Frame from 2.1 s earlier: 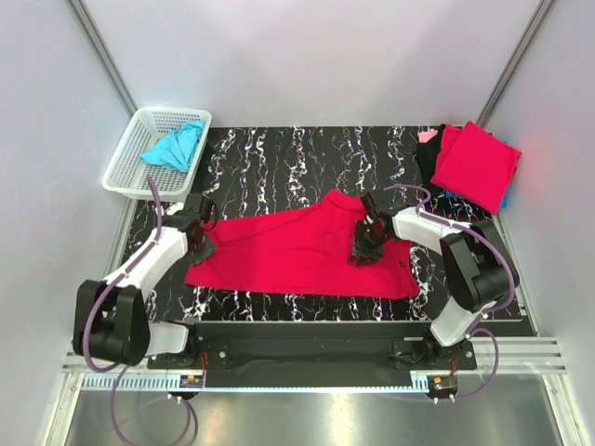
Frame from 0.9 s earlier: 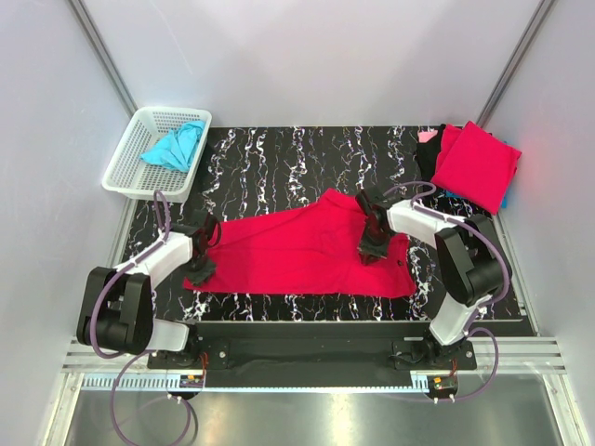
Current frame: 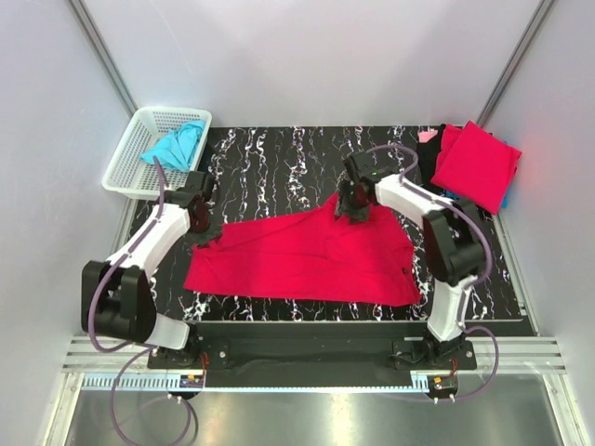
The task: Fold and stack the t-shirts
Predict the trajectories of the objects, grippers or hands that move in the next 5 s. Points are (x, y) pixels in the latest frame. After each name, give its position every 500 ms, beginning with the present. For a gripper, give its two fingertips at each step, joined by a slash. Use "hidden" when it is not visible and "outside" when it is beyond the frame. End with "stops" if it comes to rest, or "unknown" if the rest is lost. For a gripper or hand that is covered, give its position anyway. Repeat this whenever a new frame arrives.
robot's left gripper: (208, 244)/(214, 241) (233, 240)/(238, 237) (234, 238)/(239, 235) (206, 247)/(211, 243) (187, 246)/(191, 240) (181, 246)/(184, 240) (182, 248)/(185, 242) stops
robot's right gripper: (337, 220)/(348, 223) (310, 211)/(318, 214) (275, 224)/(280, 227) (251, 229)/(256, 232) (224, 241)/(232, 241) (217, 248)/(225, 247) (215, 252)/(222, 251) (224, 248)/(224, 248) (218, 247)/(225, 246) (217, 250)/(217, 250) (218, 249)/(218, 249)

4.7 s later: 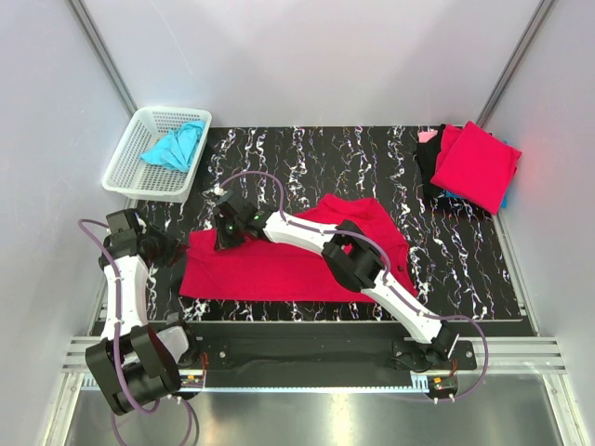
robot's left gripper: (183, 251)/(187, 245) (183, 251)/(187, 246) (184, 254)/(188, 248) (187, 256)/(191, 250) (199, 244)/(204, 238) (200, 243)/(205, 236) (205, 244)/(210, 238) (204, 242)/(209, 236) (204, 239)/(206, 236) (207, 234)/(207, 234) (206, 224)/(206, 224)
robot's right gripper: (217, 250)/(217, 250) (218, 246)/(218, 246) (209, 231)/(209, 231) (214, 225)/(214, 225) (215, 224)/(215, 224) (214, 225)/(214, 225) (217, 224)/(217, 224) (219, 224)/(219, 224) (220, 226)/(220, 226) (219, 229)/(228, 227) (258, 212)/(277, 208)

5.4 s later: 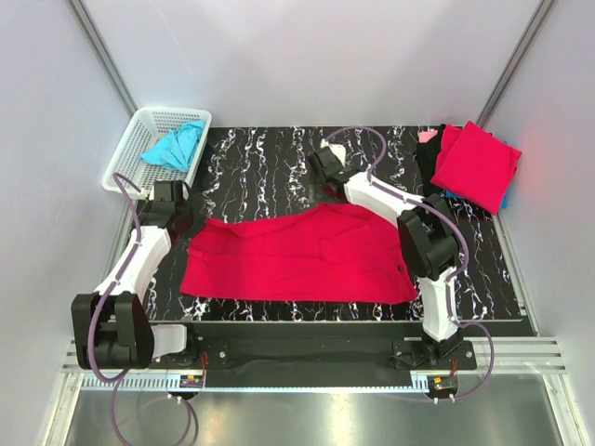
red t-shirt: (305, 256) (305, 256) (305, 256) (305, 256) (305, 256) (305, 256) (305, 256) (305, 256) (303, 257) (305, 266) (304, 270)
robot's left gripper: (204, 224)/(204, 224) (206, 227)/(206, 227) (206, 228)/(206, 228) (206, 230)/(206, 230) (206, 230)/(206, 230) (206, 230)/(206, 230) (205, 231)/(205, 231) (205, 231)/(205, 231) (200, 221)/(200, 221) (189, 245)/(189, 245) (191, 266)/(191, 266)
robot's right gripper: (317, 199)/(336, 200) (354, 202)/(370, 205) (366, 207)/(376, 209) (368, 212)/(375, 214) (368, 210)/(379, 213) (368, 215)/(377, 217) (370, 217)/(376, 219) (370, 214)/(370, 214) (379, 200)/(379, 200) (404, 233)/(404, 233) (412, 256)/(412, 256)

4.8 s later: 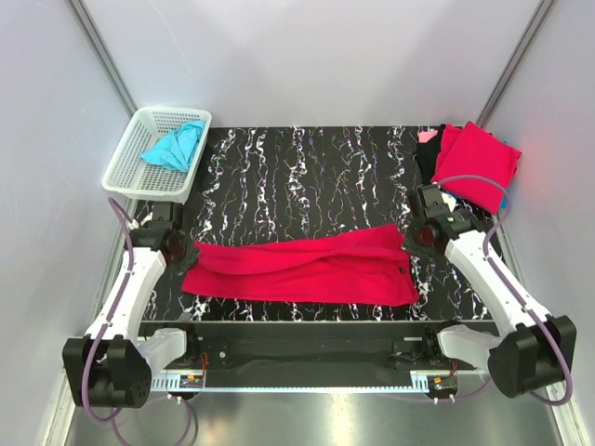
red t-shirt: (304, 269) (305, 271) (306, 271) (306, 271) (306, 271) (306, 271) (306, 271) (306, 271) (307, 275) (307, 280) (308, 282)
robot's left gripper: (192, 264)/(192, 264) (187, 270)/(187, 270) (183, 280)/(186, 276) (205, 268)/(209, 265) (225, 266)/(227, 264) stops
robot's right gripper: (409, 251)/(409, 251) (406, 264)/(412, 267) (399, 255)/(428, 272) (381, 261)/(409, 276) (360, 241)/(368, 244) (346, 254)/(354, 256) (352, 259)/(355, 260) (352, 260)/(352, 260) (348, 288)/(348, 288) (332, 298)/(347, 299) (353, 289)/(361, 289)

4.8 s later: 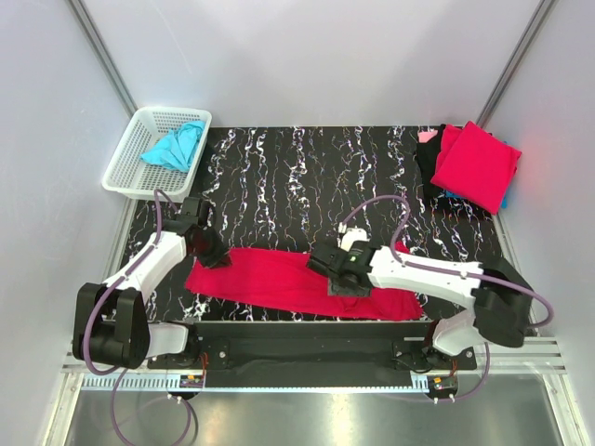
red t-shirt: (308, 282) (308, 282) (308, 282) (308, 282) (308, 282) (308, 282) (307, 277) (304, 261) (303, 245) (304, 241) (304, 241)
robot's left gripper: (228, 263)/(230, 262) (229, 263)/(232, 262) (230, 264)/(233, 262) (232, 265)/(235, 264) (233, 267)/(237, 264) (226, 278)/(231, 275) (226, 283)/(231, 281) (228, 284)/(233, 282) (244, 291)/(248, 289) (271, 295)/(275, 295) (287, 243)/(294, 243)
robot's right gripper: (340, 290)/(357, 290) (369, 283)/(369, 283) (371, 300)/(371, 300) (375, 317)/(375, 317) (359, 283)/(382, 289) (349, 281)/(367, 285) (353, 282)/(369, 286) (348, 252)/(365, 256) (335, 211)/(352, 215) (334, 200)/(352, 200) (342, 179)/(362, 181)

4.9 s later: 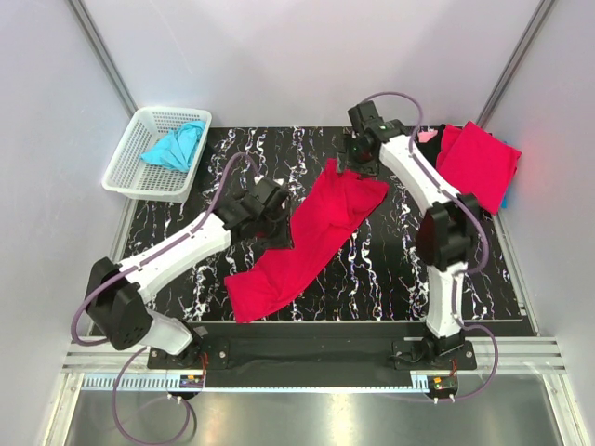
red t-shirt: (304, 241) (304, 241) (304, 241) (302, 241) (292, 240) (283, 229) (280, 226) (280, 227) (280, 230) (284, 235) (282, 235)
robot's left gripper: (286, 246)/(293, 246) (301, 202)/(307, 201) (314, 213)/(322, 212) (307, 211)/(316, 209) (293, 201)/(301, 199) (271, 187)/(279, 184) (273, 186)/(280, 183) (279, 175)/(286, 172) (281, 188)/(289, 185) (279, 191)/(287, 188) (262, 190)/(269, 187)
robot's right gripper: (340, 176)/(360, 178) (340, 236)/(361, 238) (323, 260)/(342, 262) (284, 293)/(296, 293) (287, 293)/(299, 293) (316, 291)/(327, 290) (297, 264)/(309, 263) (268, 287)/(277, 287) (267, 293)/(274, 293) (286, 303)/(293, 302) (293, 303)/(301, 303)

